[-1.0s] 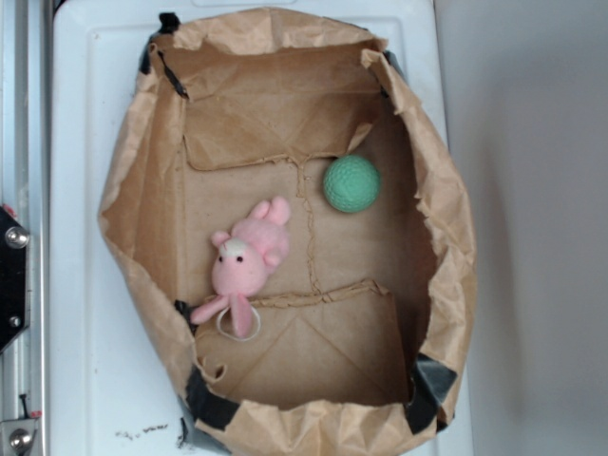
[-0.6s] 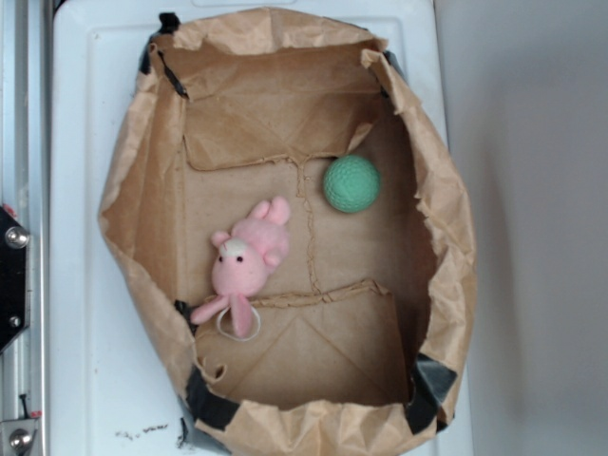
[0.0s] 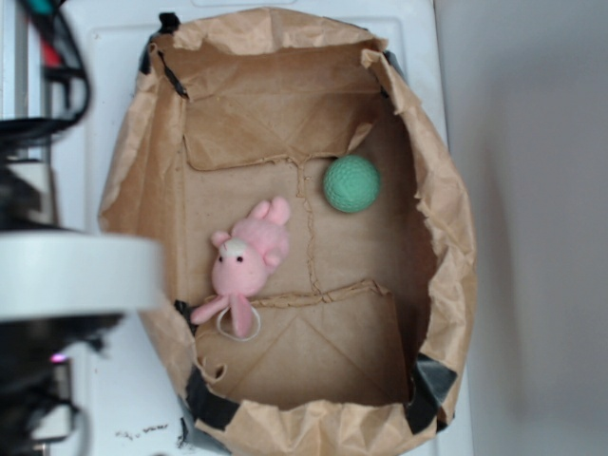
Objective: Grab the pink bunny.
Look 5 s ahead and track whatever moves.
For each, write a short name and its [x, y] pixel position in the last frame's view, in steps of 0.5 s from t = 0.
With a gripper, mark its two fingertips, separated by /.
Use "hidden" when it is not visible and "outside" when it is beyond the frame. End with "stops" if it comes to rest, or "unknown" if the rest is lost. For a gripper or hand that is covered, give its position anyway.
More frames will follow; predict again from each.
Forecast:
pink plush bunny: [247, 261] hidden hidden hidden [247, 261] [247, 261] [247, 261] [247, 261] [247, 261] [241, 264] [235, 267]
black robot gripper: outside outside [228, 323]/[309, 242] [231, 316]/[314, 237] [245, 281]/[342, 214] [210, 282]/[313, 233] [198, 288]/[298, 247] [211, 278]/[301, 239] [219, 276]/[277, 252] [215, 279]/[267, 257] [211, 283]/[257, 262]

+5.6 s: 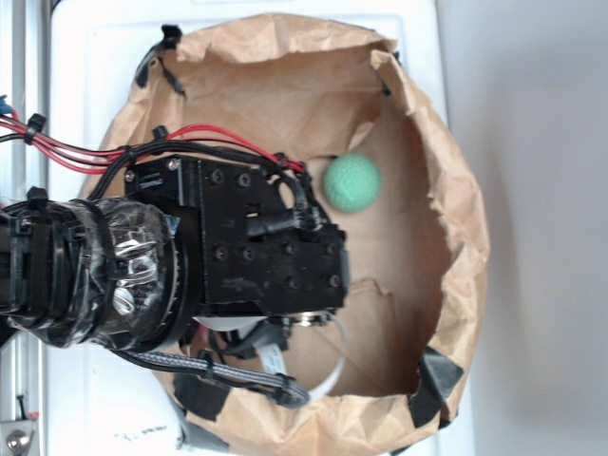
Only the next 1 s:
pink plush bunny: [228, 271] [258, 255] [274, 233]
black robot gripper: [207, 288]/[245, 269] [243, 280]/[278, 255] [273, 264]/[298, 229]

